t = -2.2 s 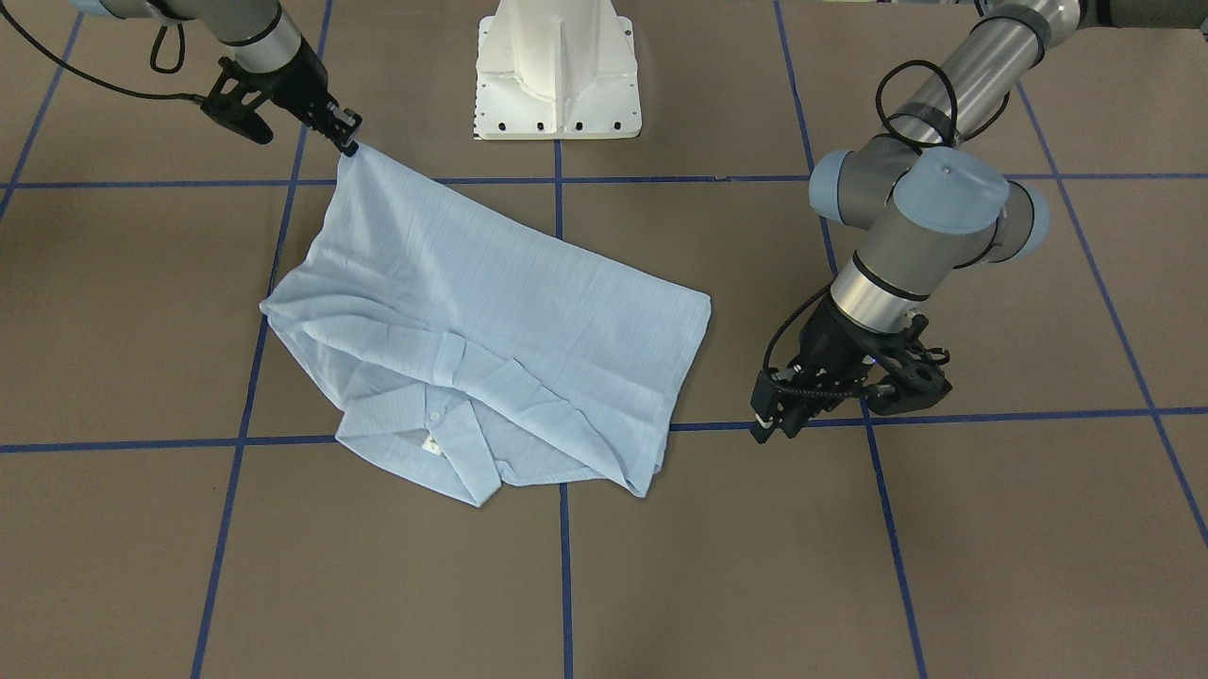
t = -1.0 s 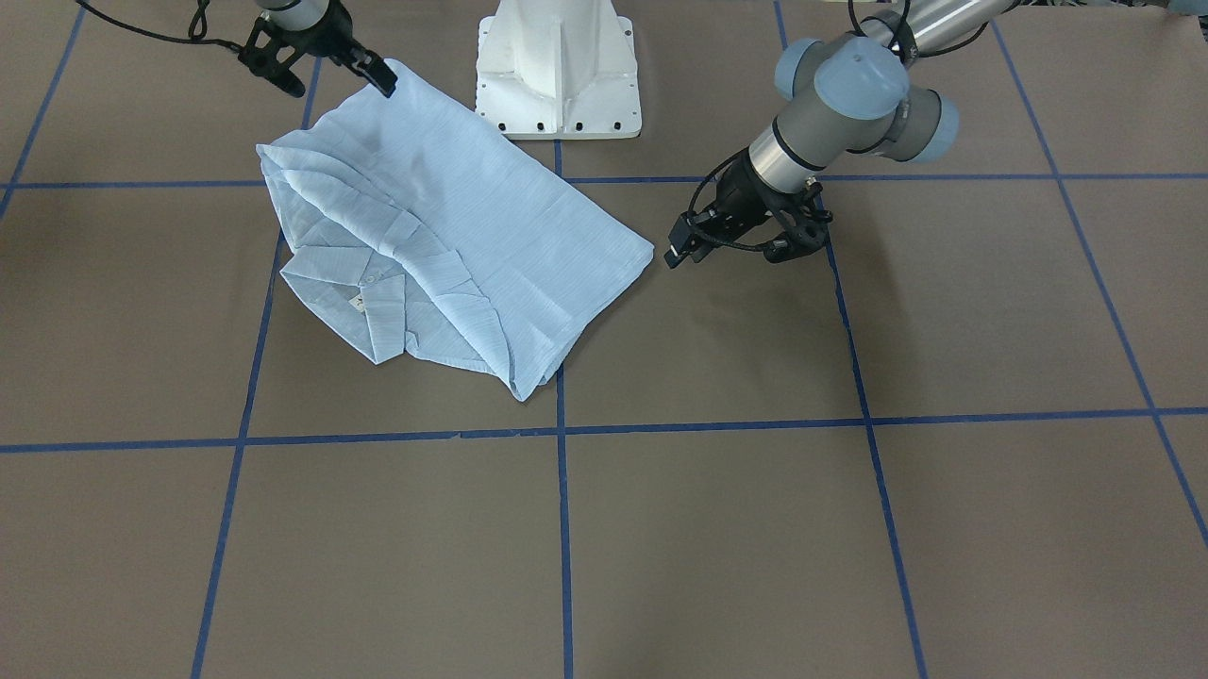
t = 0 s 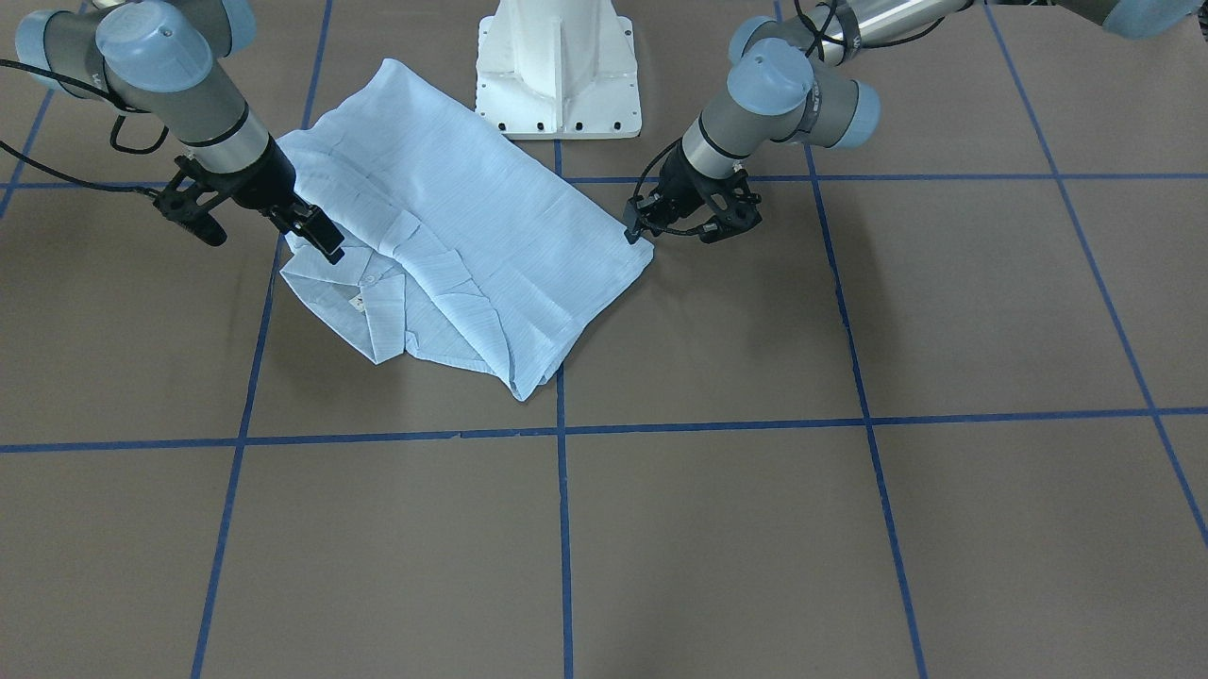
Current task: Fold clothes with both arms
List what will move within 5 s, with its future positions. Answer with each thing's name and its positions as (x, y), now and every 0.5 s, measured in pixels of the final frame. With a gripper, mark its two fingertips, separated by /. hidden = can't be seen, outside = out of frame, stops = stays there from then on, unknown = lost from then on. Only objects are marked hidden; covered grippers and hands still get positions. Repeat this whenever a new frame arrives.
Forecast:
light blue shirt: (446, 234) (446, 234) (473, 253) (503, 280) (531, 324) (551, 355) stops
robot's left gripper: (650, 233)/(627, 240) (646, 239)/(628, 244) (645, 260)/(644, 260) (690, 350)/(690, 350) (695, 462)/(694, 462) (711, 479)/(692, 483) (780, 445)/(746, 449) (825, 430)/(790, 431) (834, 425)/(799, 426) stops
robot's right gripper: (338, 258)/(293, 231) (335, 261)/(290, 233) (332, 268)/(287, 240) (336, 267)/(290, 239) (350, 271)/(305, 246) (391, 275)/(343, 253) (475, 236)/(419, 219) (506, 196)/(444, 198) (505, 189)/(450, 206) (500, 194)/(449, 214) (495, 202)/(443, 221)

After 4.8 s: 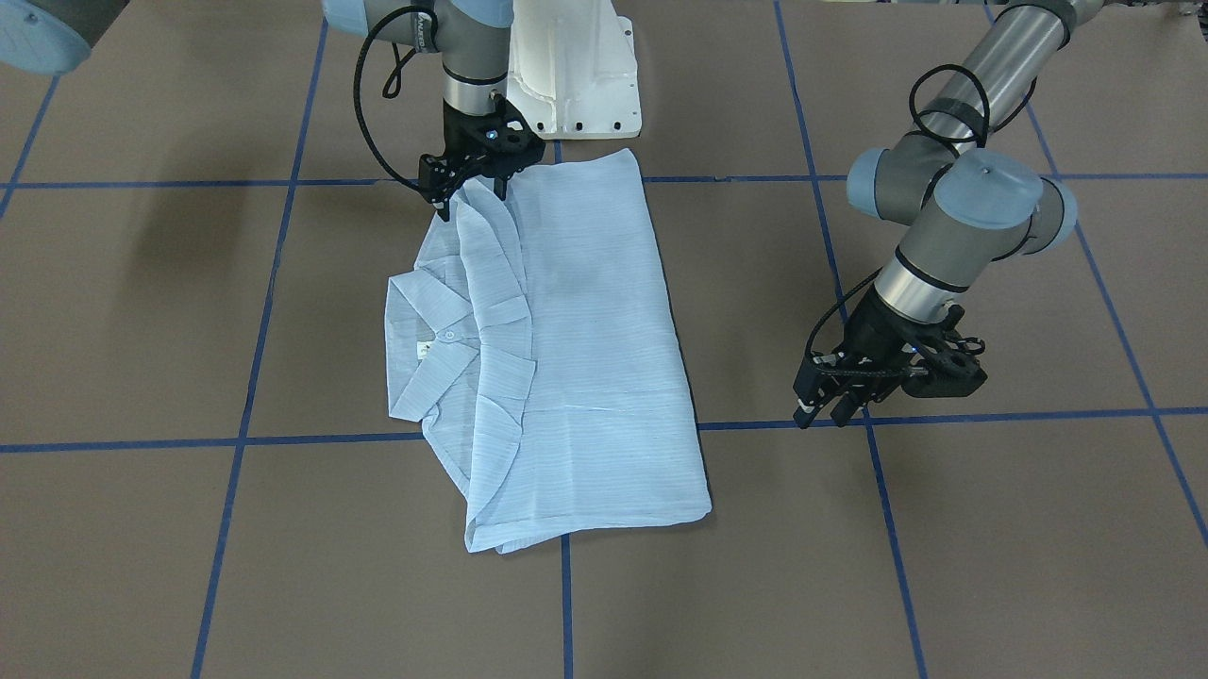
robot's left gripper: (833, 423)/(799, 425) (830, 422)/(796, 423) (825, 416)/(791, 416) (822, 412)/(787, 411) (834, 407)/(798, 406) (845, 400)/(810, 398) (846, 399)/(811, 398) (846, 397)/(811, 395) (846, 393)/(811, 391) stops
robot's right gripper: (498, 199)/(446, 219) (476, 210)/(423, 229) (413, 204)/(356, 221) (385, 190)/(325, 206) (444, 214)/(384, 228) (464, 251)/(405, 266) (417, 275)/(355, 292) (362, 262)/(296, 279) (416, 258)/(350, 262) (484, 227)/(432, 209) (487, 219)/(450, 191)

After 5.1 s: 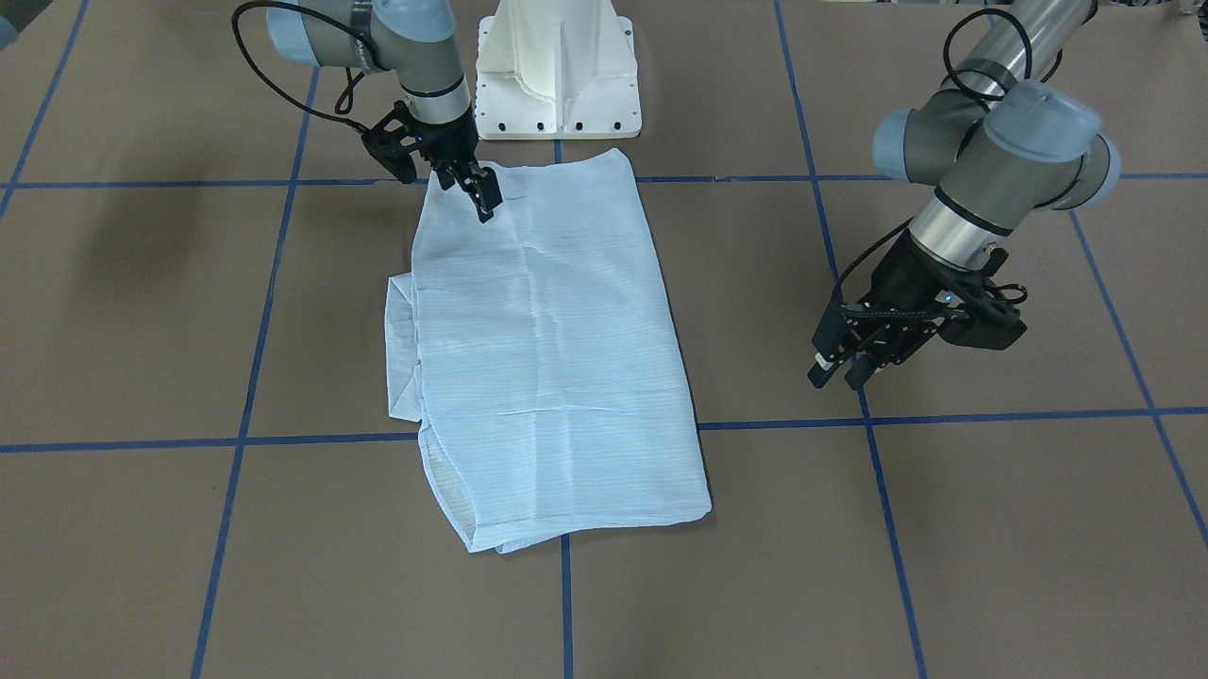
robot's left gripper: (848, 387)/(813, 385) (847, 387)/(812, 385) (846, 386)/(811, 384) (846, 385)/(811, 383) (845, 377)/(810, 375) (843, 375)/(808, 373) (770, 311)/(741, 315) (694, 207)/(672, 216) (656, 166)/(635, 177) (641, 161)/(619, 173) (634, 164)/(613, 175)
robot's right gripper: (486, 219)/(450, 189) (472, 216)/(441, 184) (471, 202)/(439, 169) (471, 200)/(441, 168) (466, 197)/(451, 181) (462, 189)/(462, 188) stops

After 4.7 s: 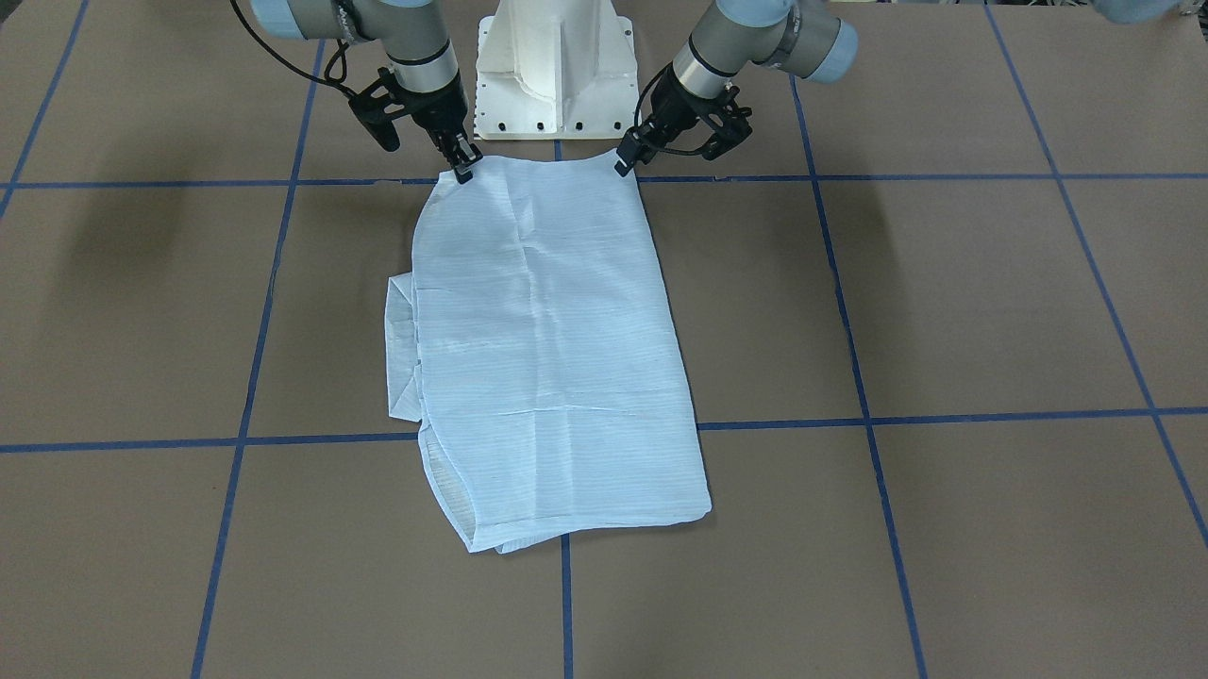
light blue shirt: (547, 353) (547, 351) (547, 350) (547, 351) (549, 363) (553, 389) (557, 415) (559, 429) (559, 437) stops
robot's left gripper: (639, 162)/(618, 173) (630, 165)/(610, 176) (616, 169)/(616, 170) (610, 154)/(610, 154) (638, 198)/(637, 198) (650, 278)/(650, 278) (671, 377)/(671, 378) (695, 464)/(695, 464) (706, 510)/(702, 514) (738, 523)/(721, 541) (767, 519)/(744, 536)
robot's right gripper: (465, 180)/(465, 180) (466, 179)/(466, 179) (467, 178)/(467, 178) (463, 184)/(463, 184) (449, 225)/(448, 225) (454, 299)/(454, 298) (482, 415)/(481, 414) (486, 489)/(485, 488) (484, 514)/(484, 514) (472, 546)/(462, 533) (454, 554)/(417, 517)

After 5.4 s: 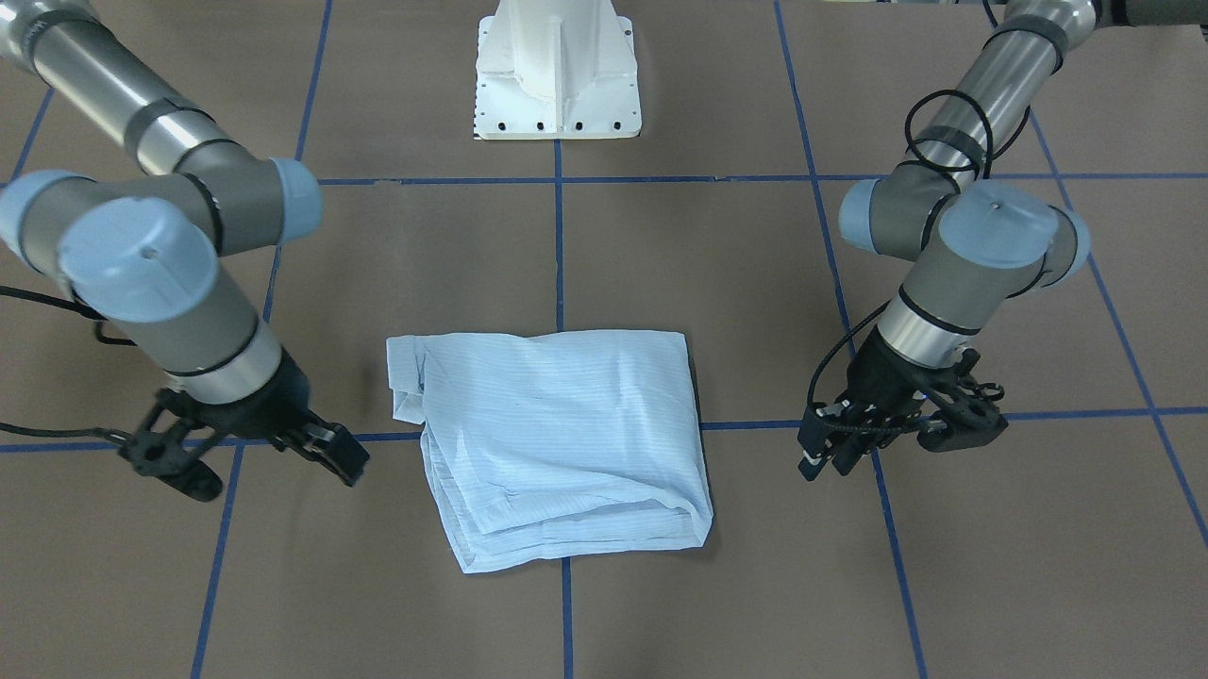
robot's left gripper: (836, 472)/(804, 477) (989, 407)/(946, 400) (1147, 345)/(1081, 325) outside/(1134, 258) outside/(1168, 251) outside/(1173, 251) outside/(1170, 244) outside/(1163, 233) stops
robot's right gripper: (356, 479)/(293, 447) (122, 425)/(41, 419) outside outside outside outside outside outside outside stops

